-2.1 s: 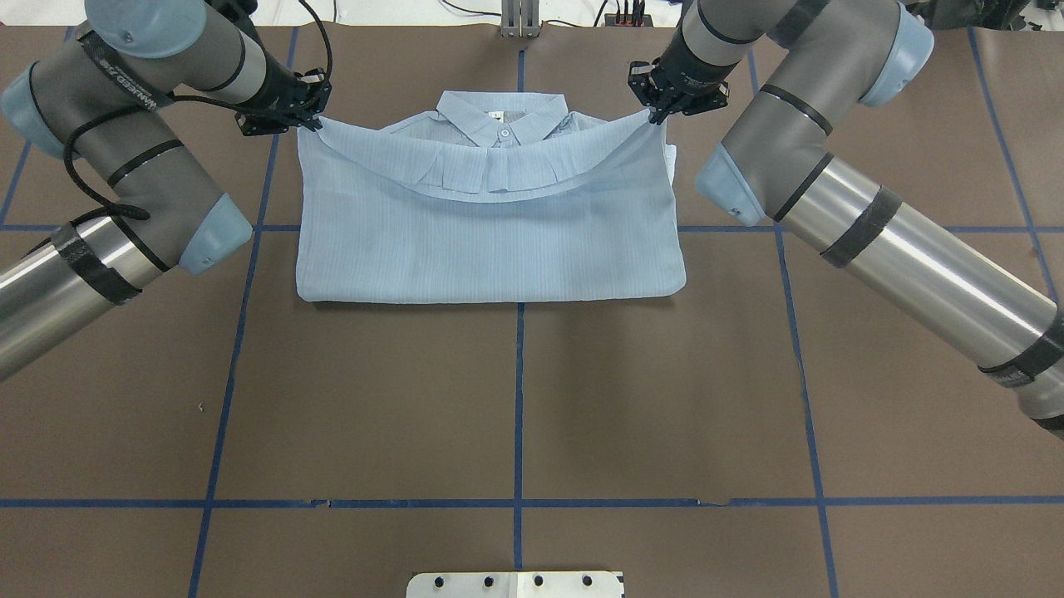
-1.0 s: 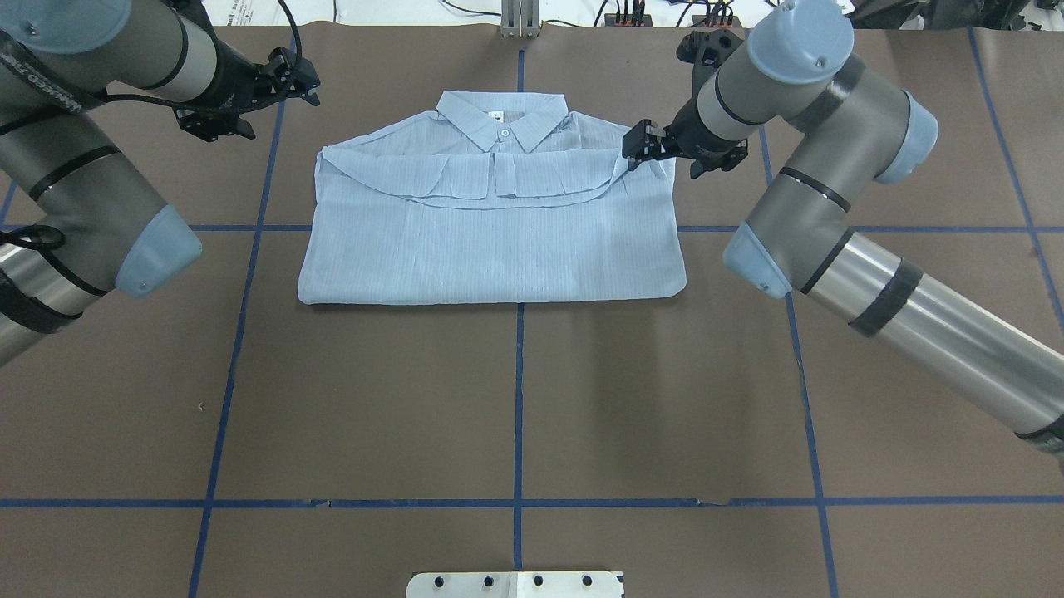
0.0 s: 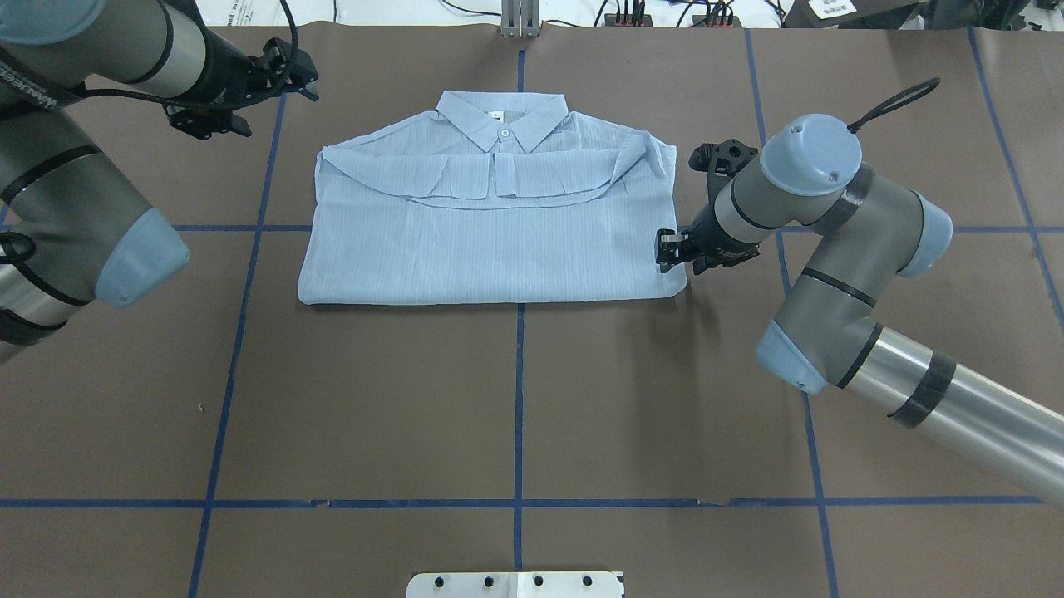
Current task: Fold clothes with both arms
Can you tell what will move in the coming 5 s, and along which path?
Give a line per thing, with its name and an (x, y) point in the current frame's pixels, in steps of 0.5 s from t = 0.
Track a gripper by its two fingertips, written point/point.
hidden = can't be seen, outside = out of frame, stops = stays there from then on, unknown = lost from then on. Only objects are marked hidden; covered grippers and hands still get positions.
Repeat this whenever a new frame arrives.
light blue collared shirt: (492, 213) (492, 213) (535, 255) (583, 304) (627, 362) (637, 390) stops
robot's left gripper: (249, 127)/(311, 95) (248, 128)/(309, 96) (242, 128)/(305, 95) (231, 128)/(298, 94) (237, 126)/(305, 91) (251, 143)/(320, 110) (328, 271)/(394, 240) (372, 360)/(430, 334) (385, 361)/(436, 338) (388, 367)/(436, 346) (404, 368)/(440, 352)
robot's right gripper: (661, 266)/(697, 268) (675, 271)/(675, 271) (693, 304)/(694, 304) (752, 396)/(752, 396) (790, 546)/(790, 546) outside/(781, 585) (698, 443)/(758, 423) (724, 352)/(786, 341) (722, 339)/(784, 330) stops

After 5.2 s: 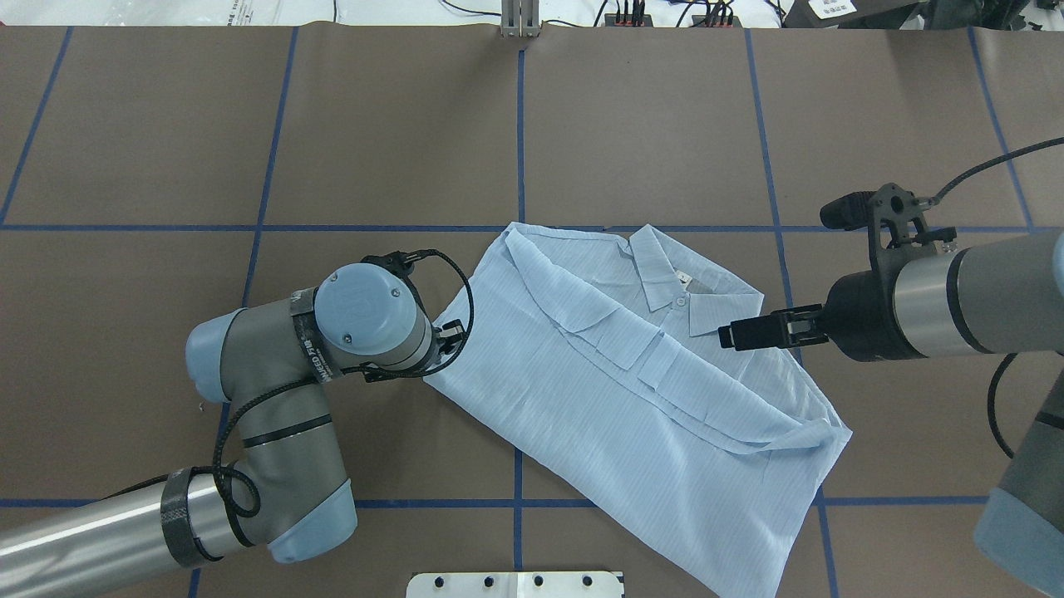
light blue collared shirt: (637, 390) (637, 390) (617, 377) (592, 349) (564, 313) (551, 294) stops
robot's left gripper: (409, 367)/(441, 353) (430, 356)/(431, 356) (407, 291)/(407, 291) (435, 189)/(436, 189) (433, 132)/(433, 132) (423, 120)/(435, 113) (376, 120)/(427, 97) (308, 140)/(369, 121) (294, 148)/(357, 129) stops
robot's right gripper: (722, 337)/(784, 327) (722, 335)/(784, 325) (724, 331)/(787, 323) (727, 327)/(789, 319) (727, 326)/(789, 319) (709, 319)/(771, 312) (651, 303)/(713, 295) (597, 339)/(657, 325) (562, 390)/(617, 366) (556, 391)/(605, 367) (570, 398)/(619, 372)

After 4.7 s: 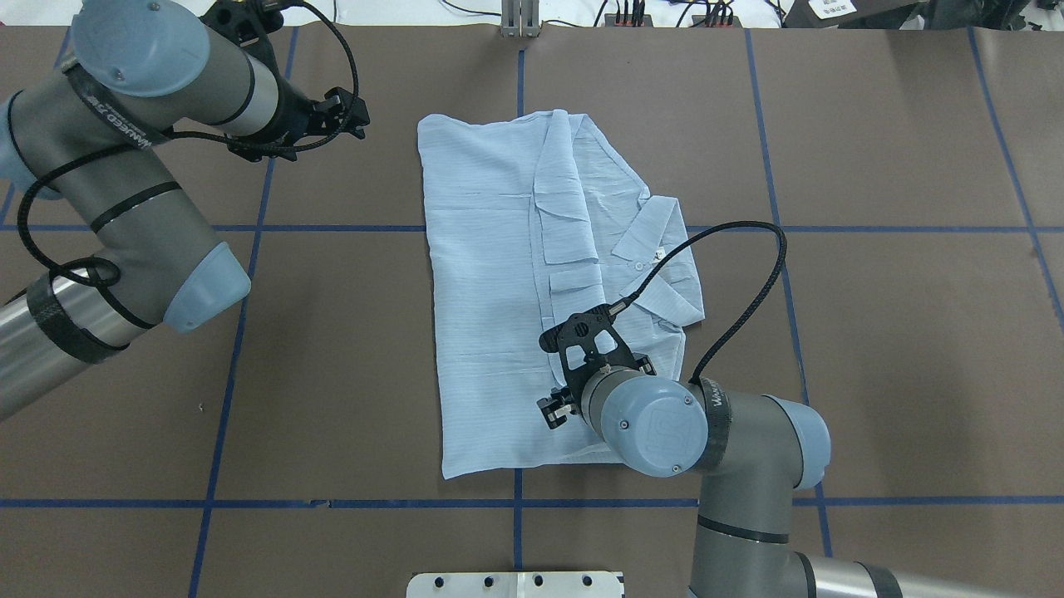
robot's left gripper: (296, 153)/(358, 134) (298, 154)/(360, 135) (302, 157)/(364, 136) (305, 158)/(367, 138) (306, 158)/(368, 137) (308, 157)/(370, 136) (315, 163)/(376, 142) (328, 172)/(388, 150) (335, 177)/(396, 154) stops
robot's right gripper: (561, 395)/(610, 370) (577, 397)/(625, 371) (597, 396)/(645, 369) (605, 402)/(655, 373) (600, 416)/(653, 385) (604, 419)/(654, 389) (618, 412)/(668, 382) (678, 411)/(729, 380) (714, 396)/(770, 363) (635, 349)/(691, 318) (608, 344)/(660, 311)

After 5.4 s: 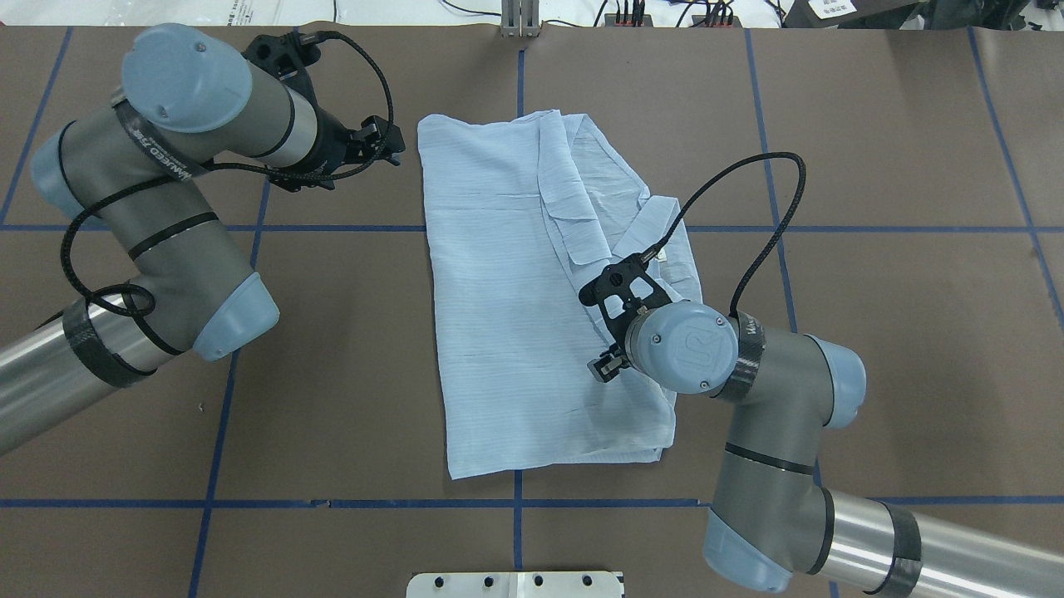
robot's right gripper: (609, 356)/(660, 322) (615, 359)/(665, 325) (629, 355)/(679, 320) (653, 340)/(702, 304) (714, 310)/(762, 273) (670, 273)/(720, 236) (608, 254)/(656, 218) (598, 277)/(643, 240) (609, 281)/(654, 244) (646, 258)/(690, 221) (692, 223)/(738, 185)

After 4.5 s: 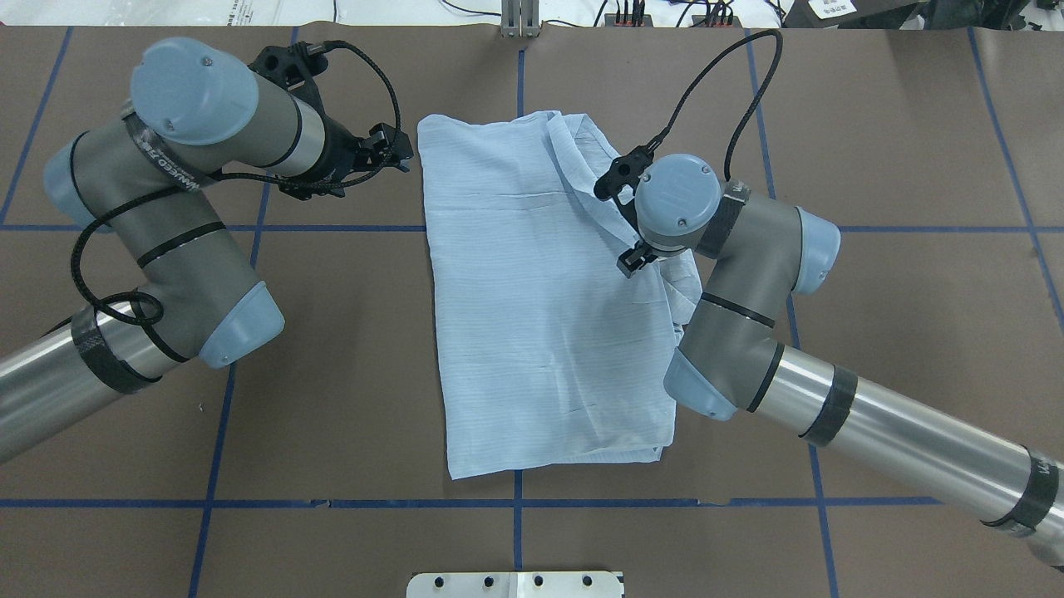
robot's left gripper: (343, 188)/(402, 166) (345, 187)/(404, 164) (370, 222)/(430, 201) (420, 309)/(480, 282) (435, 430)/(496, 402) (436, 472)/(491, 448) (441, 477)/(490, 457) (443, 477)/(490, 458) (448, 475)/(488, 459) (470, 465)/(475, 463) (475, 444)/(475, 444)
robot's right gripper: (641, 261)/(685, 224) (691, 224)/(737, 186) (696, 235)/(744, 199) (699, 271)/(754, 246) (698, 301)/(757, 284) (695, 306)/(755, 289) stops

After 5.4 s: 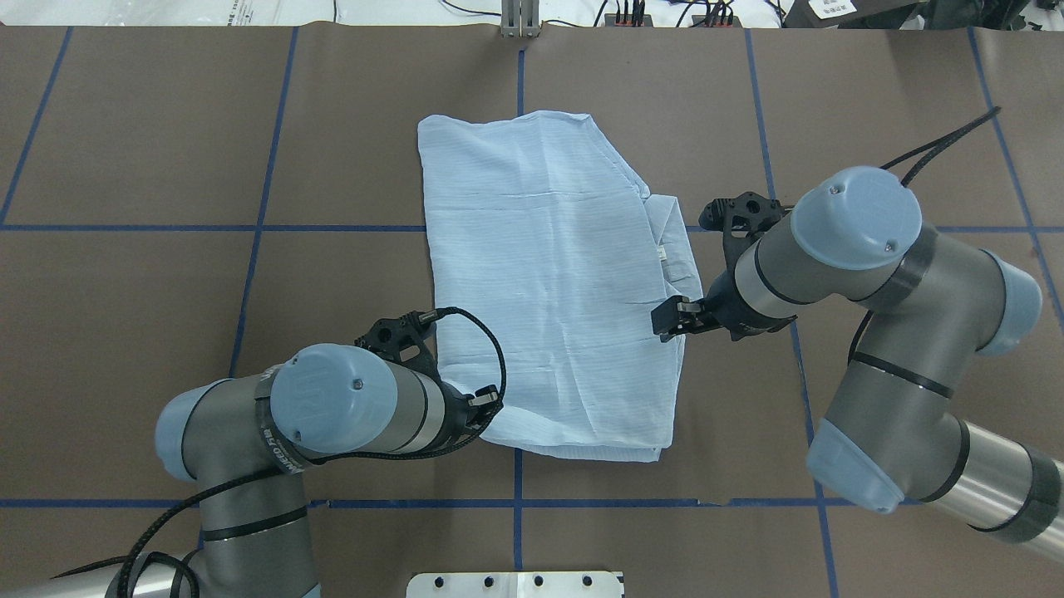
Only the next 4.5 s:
light blue collared shirt: (554, 287) (554, 287) (554, 287) (554, 287) (554, 287) (554, 287) (554, 287) (553, 288) (552, 289) (549, 313)
robot's left gripper: (474, 423)/(475, 423) (471, 416)/(472, 416) (472, 416)/(472, 416) (472, 415)/(472, 415) (471, 415)/(472, 415) (472, 415)/(473, 415) (475, 415)/(476, 414) (475, 415)/(476, 414) (476, 414)/(477, 414) (455, 438)/(455, 438)
robot's right gripper: (662, 337)/(727, 337) (625, 396)/(688, 418) (611, 437)/(669, 471) (613, 437)/(670, 472) (603, 432)/(659, 466) (608, 434)/(658, 464) (617, 444)/(644, 460) (622, 449)/(623, 449) (612, 441)/(613, 442) (597, 452)/(598, 452)

